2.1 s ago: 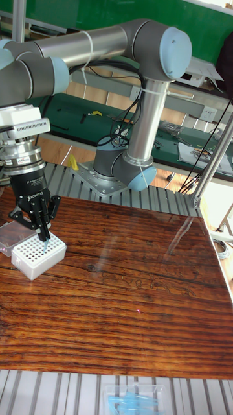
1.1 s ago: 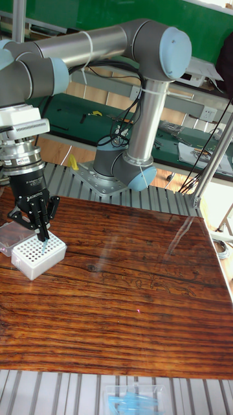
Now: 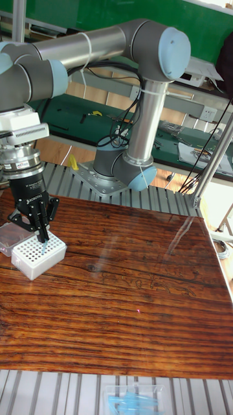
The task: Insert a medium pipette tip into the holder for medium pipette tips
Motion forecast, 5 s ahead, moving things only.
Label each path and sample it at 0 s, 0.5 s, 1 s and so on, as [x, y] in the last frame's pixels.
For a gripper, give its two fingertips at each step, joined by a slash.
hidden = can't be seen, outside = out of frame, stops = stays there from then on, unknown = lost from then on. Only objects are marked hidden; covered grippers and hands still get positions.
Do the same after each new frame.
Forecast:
blue pipette tip: [45, 247] [41, 249] [38, 250] stops
black two-finger gripper: [43, 242]/[47, 240] [39, 243]/[45, 239] [35, 243]/[43, 239] [32, 243]/[43, 237] [29, 242]/[44, 235] [41, 240]/[50, 237] [50, 238]/[55, 239] [43, 237]/[47, 238] [36, 237]/[39, 237] [62, 237]/[65, 238] [95, 238]/[98, 239]

